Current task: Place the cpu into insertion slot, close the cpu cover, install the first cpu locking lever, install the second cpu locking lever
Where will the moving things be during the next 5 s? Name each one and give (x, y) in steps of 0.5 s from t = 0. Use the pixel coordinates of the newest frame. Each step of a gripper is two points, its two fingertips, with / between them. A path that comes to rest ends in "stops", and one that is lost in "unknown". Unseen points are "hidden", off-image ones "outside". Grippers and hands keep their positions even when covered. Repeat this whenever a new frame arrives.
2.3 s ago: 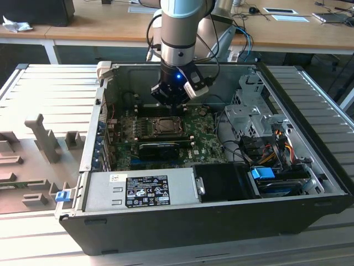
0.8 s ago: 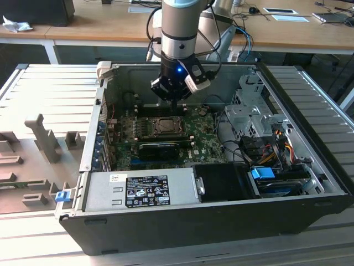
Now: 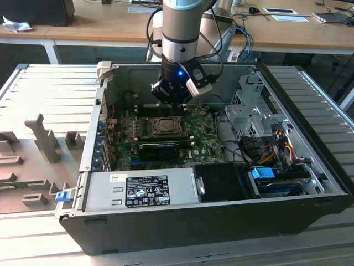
gripper: (175, 119)/(175, 119) (176, 119)/(175, 119) (177, 122)/(176, 122) (177, 124)/(177, 124) (177, 125)/(177, 125) (177, 126)/(177, 126) (178, 127)/(177, 127) (178, 128)/(178, 128) (178, 131)/(178, 131) (178, 135)/(178, 135) (177, 135)/(177, 135)

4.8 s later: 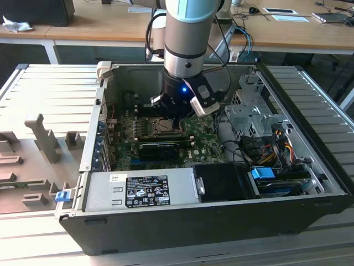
metal CPU locking lever: (168, 127) (167, 129) (167, 130) (167, 131) (167, 132) (166, 134) stops
gripper: (178, 135)/(178, 135) (174, 135)/(174, 135) (171, 136)/(171, 136) (168, 137)/(168, 137) (166, 138)/(166, 138) (163, 140)/(163, 140) (163, 142)/(163, 142) (161, 143)/(161, 143) stops

